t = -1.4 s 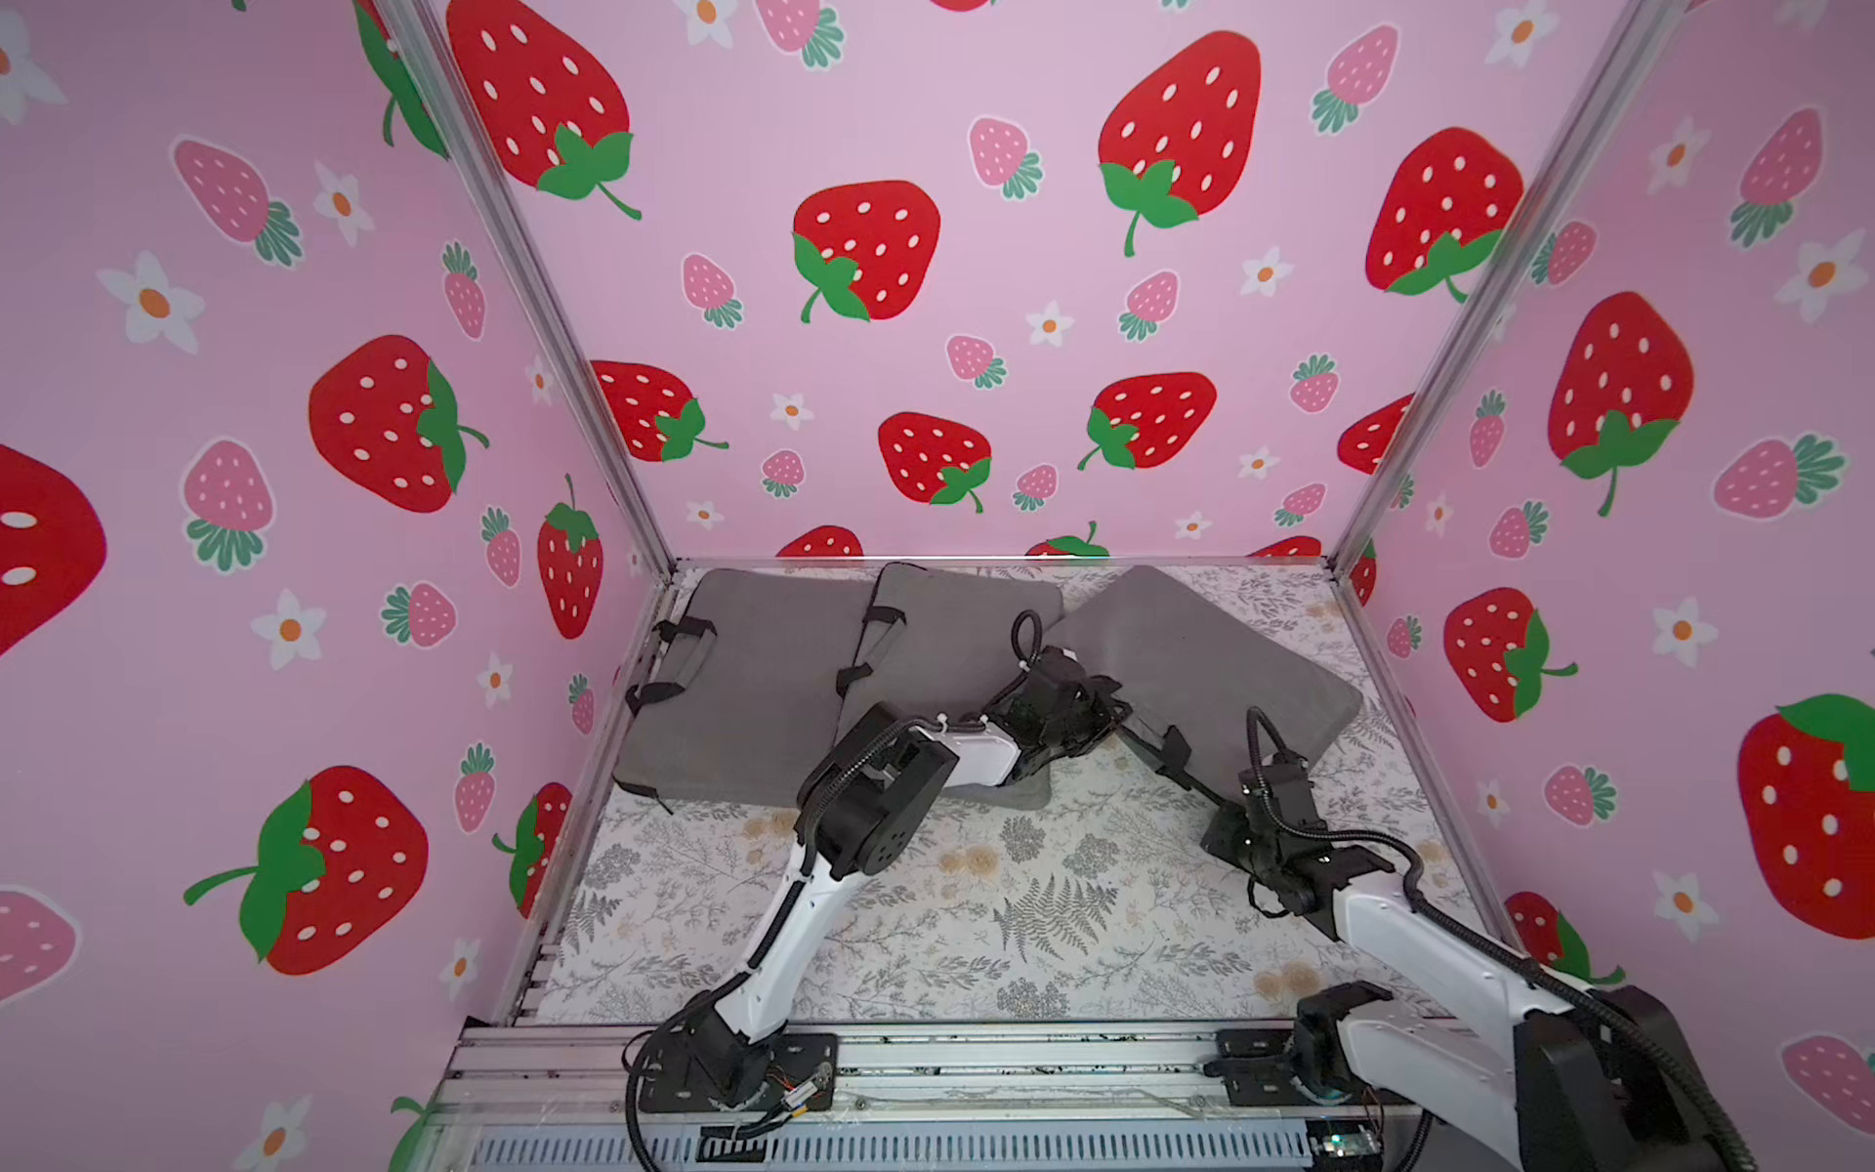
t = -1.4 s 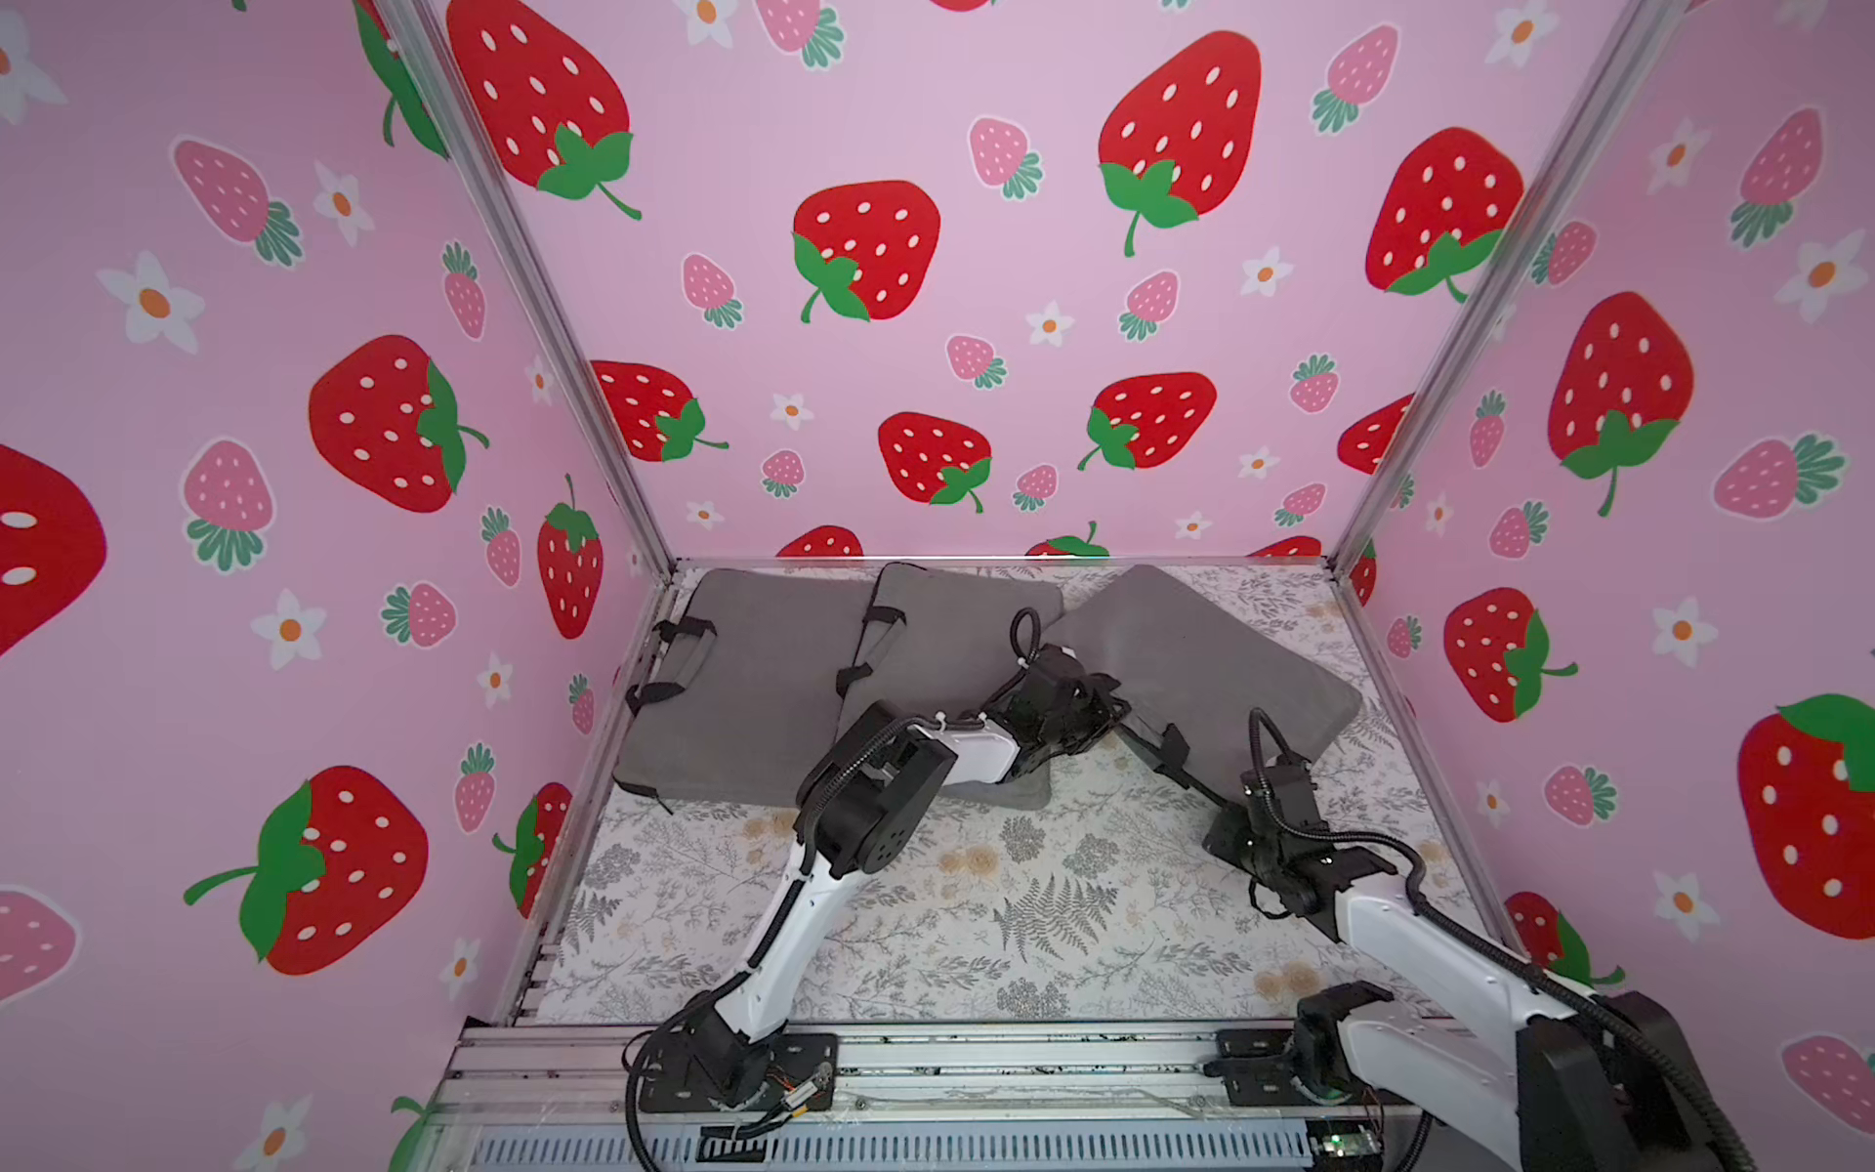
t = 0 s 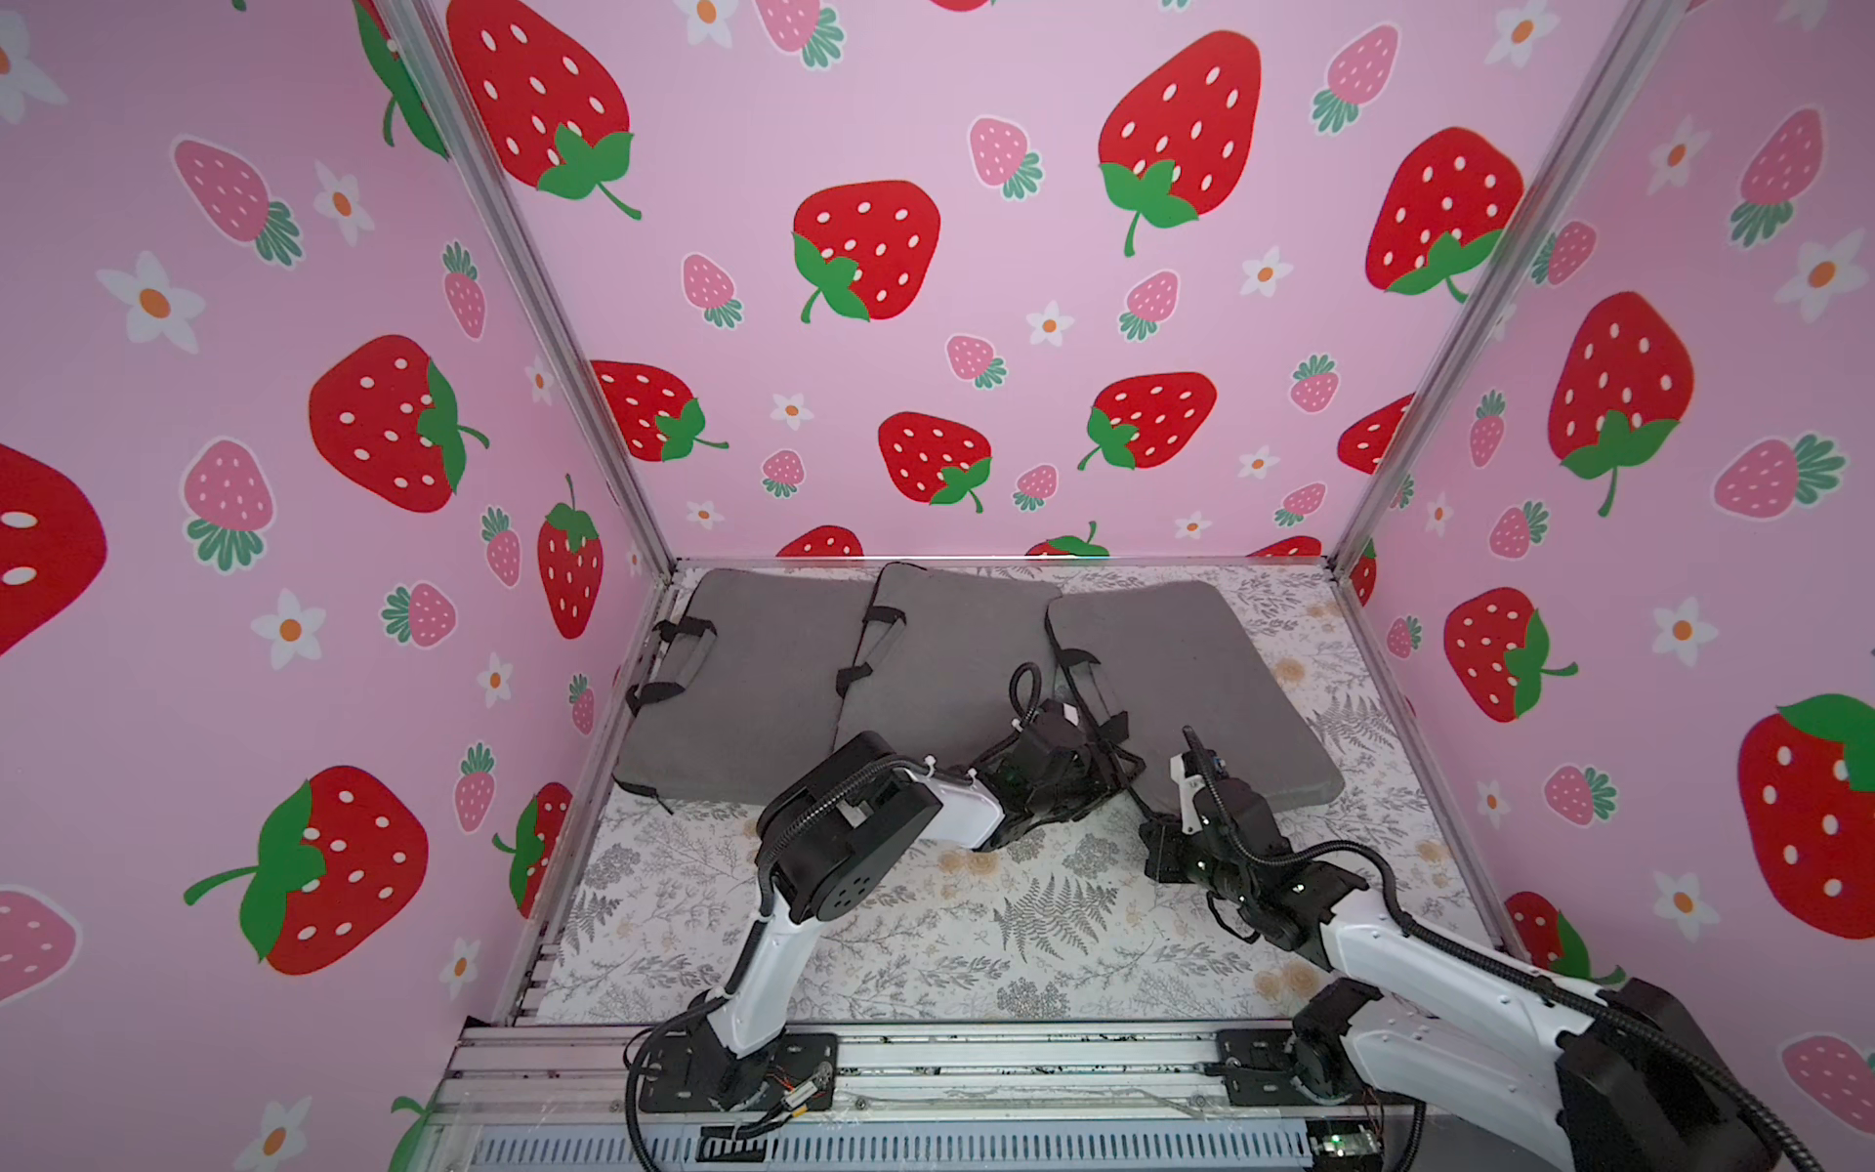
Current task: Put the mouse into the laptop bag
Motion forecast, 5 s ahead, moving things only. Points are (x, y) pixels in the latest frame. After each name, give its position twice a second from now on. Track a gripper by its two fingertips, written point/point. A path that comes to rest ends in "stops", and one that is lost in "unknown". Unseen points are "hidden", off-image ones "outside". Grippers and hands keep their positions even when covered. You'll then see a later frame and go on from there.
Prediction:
grey laptop bag: (1186, 694) (1186, 694) (1186, 694) (1180, 692) (1187, 663) (1189, 668) (1217, 708) (1230, 727) stops
robot's left gripper: (1115, 787)/(1145, 766) (1145, 777)/(1146, 776) (1142, 778)/(1144, 777) (1137, 774)/(1138, 773) (1141, 730)/(1142, 729) (1137, 730)/(1138, 729) (1162, 781)/(1164, 780) (1105, 751)/(1158, 741) (864, 675)/(941, 669) (717, 758)/(789, 744) (729, 730)/(798, 717)
robot's right gripper: (1140, 830)/(1141, 830) (1136, 841)/(1137, 841) (1167, 849)/(1168, 849) (1177, 842)/(1178, 842) (1193, 842)/(1219, 854) (1197, 848)/(1224, 860) (1202, 843)/(1230, 856) (1243, 756)/(1316, 794) (1213, 753)/(1289, 741) (1260, 729)/(1339, 732) (1262, 712)/(1337, 720)

